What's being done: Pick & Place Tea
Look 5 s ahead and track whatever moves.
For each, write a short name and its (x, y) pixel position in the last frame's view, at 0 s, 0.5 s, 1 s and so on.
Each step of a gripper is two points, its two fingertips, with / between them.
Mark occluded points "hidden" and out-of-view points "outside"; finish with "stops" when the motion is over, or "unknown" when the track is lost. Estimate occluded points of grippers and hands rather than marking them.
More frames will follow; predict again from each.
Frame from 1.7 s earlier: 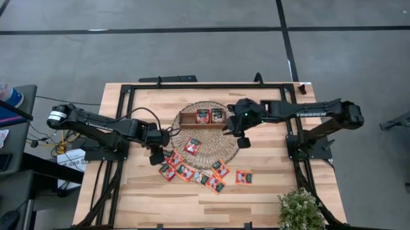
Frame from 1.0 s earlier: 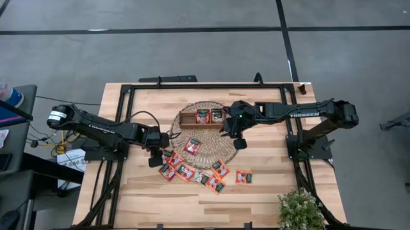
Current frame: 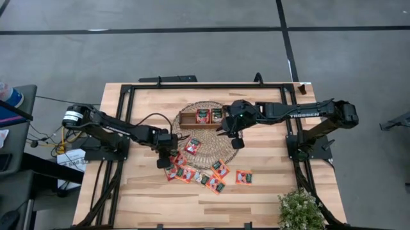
red tea packet: (174, 154) (177, 143) (185, 133) (195, 125) (195, 125) (195, 125) (196, 124) (202, 118) stops
robot's left gripper: (168, 153)/(168, 155) (166, 146)/(166, 146) (183, 128)/(183, 128) (193, 124)/(193, 124) (194, 124)/(194, 124) (193, 124)/(193, 124) (192, 125)/(192, 125) (180, 112)/(180, 112) (166, 108)/(166, 108) stops
robot's right gripper: (217, 135)/(216, 132) (210, 130)/(209, 127) (207, 131)/(206, 124) (205, 128)/(204, 122) (204, 124)/(203, 118) (195, 124)/(195, 123) (197, 126)/(197, 126) (201, 110)/(201, 110) (198, 107)/(198, 107) (198, 109)/(198, 109) (198, 111)/(198, 110)

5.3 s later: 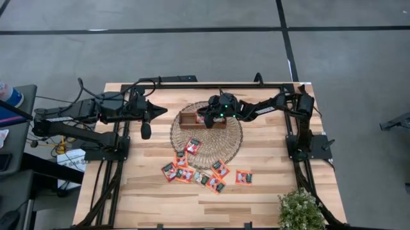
red tea packet: (170, 171) (170, 171) (170, 171) (170, 171) (170, 171) (170, 171) (173, 167) (176, 163) stops
robot's left gripper: (168, 110)/(168, 110) (174, 123)/(174, 123) (166, 153)/(166, 154) (165, 163)/(167, 167) (163, 164)/(166, 168) (162, 164)/(166, 168) (163, 166)/(166, 169) (156, 157)/(156, 158) (165, 153)/(165, 153) (159, 152)/(161, 154) (153, 155)/(157, 159)
robot's right gripper: (198, 112)/(199, 110) (198, 109)/(199, 106) (210, 117)/(211, 114) (211, 124)/(211, 120) (211, 132)/(211, 128) stops

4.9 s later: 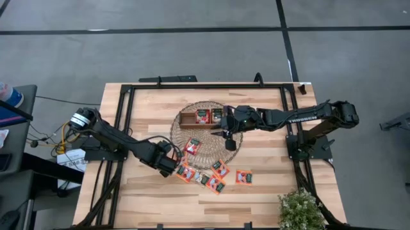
red tea packet: (177, 165) (176, 163) (176, 162) (179, 160) (186, 152) (193, 138) (197, 130) (201, 129) (204, 128) (206, 128) (204, 122)
robot's left gripper: (155, 155)/(159, 160) (154, 156)/(158, 159) (159, 154)/(161, 155) (164, 155)/(164, 155) (171, 143)/(171, 143) (187, 124)/(187, 125) (193, 123)/(193, 123) (195, 122)/(195, 122) (199, 122)/(199, 122) (200, 125)/(201, 127) (180, 115)/(181, 117)
robot's right gripper: (211, 134)/(211, 130) (211, 134)/(211, 131) (211, 134)/(210, 130) (211, 134)/(210, 130) (211, 139)/(210, 135) (206, 134)/(206, 130) (205, 128)/(205, 124) (204, 129)/(205, 120) (204, 125)/(204, 123) (204, 123)/(204, 123) (205, 119)/(205, 119)

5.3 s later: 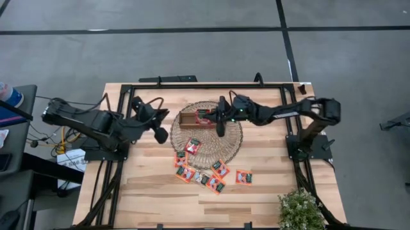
robot's left gripper: (169, 110)/(170, 111) (170, 114)/(171, 115) (171, 115)/(172, 116) (171, 115)/(172, 116) (178, 123)/(179, 124) (193, 140)/(194, 142) (192, 146)/(195, 148) (191, 142)/(194, 144) (190, 141)/(193, 142) (195, 145)/(195, 145) (207, 146)/(207, 146)
robot's right gripper: (203, 116)/(203, 116) (198, 114)/(198, 114) (199, 114)/(199, 114) (200, 116)/(201, 112) (208, 109)/(211, 103) (225, 113)/(227, 105) (239, 118)/(240, 107) (238, 125)/(238, 114) stops

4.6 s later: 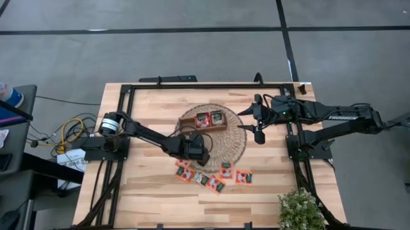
robot's left gripper: (198, 147)/(198, 147) (206, 149)/(206, 149) (205, 154)/(207, 157) (202, 152)/(204, 156) (201, 152)/(203, 156) (198, 150)/(198, 150) (203, 149)/(203, 149) (199, 150)/(200, 154) (200, 151)/(201, 156) (200, 155)/(200, 155) (198, 151)/(198, 151)

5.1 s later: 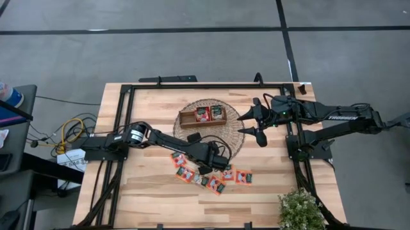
red tea packet: hidden hidden hidden (196, 153) (196, 153) (196, 153) (197, 153) (201, 150) (205, 142) (209, 133) (212, 131)
robot's left gripper: (198, 151)/(198, 151) (196, 149)/(196, 149) (204, 150)/(204, 150) (198, 152)/(198, 152) (194, 151)/(194, 152) (193, 147)/(195, 152) (194, 146)/(197, 152) (194, 151)/(196, 155) (198, 156)/(198, 156) (208, 132)/(208, 132) (211, 127)/(211, 127)
robot's right gripper: (237, 131)/(237, 121) (238, 133)/(237, 123) (239, 138)/(237, 128) (239, 140)/(238, 129) (238, 136)/(237, 126) (239, 137)/(238, 126) (239, 137)/(238, 127) (240, 137)/(238, 127) (240, 137)/(238, 127) (233, 135)/(232, 125) (218, 132)/(218, 121)

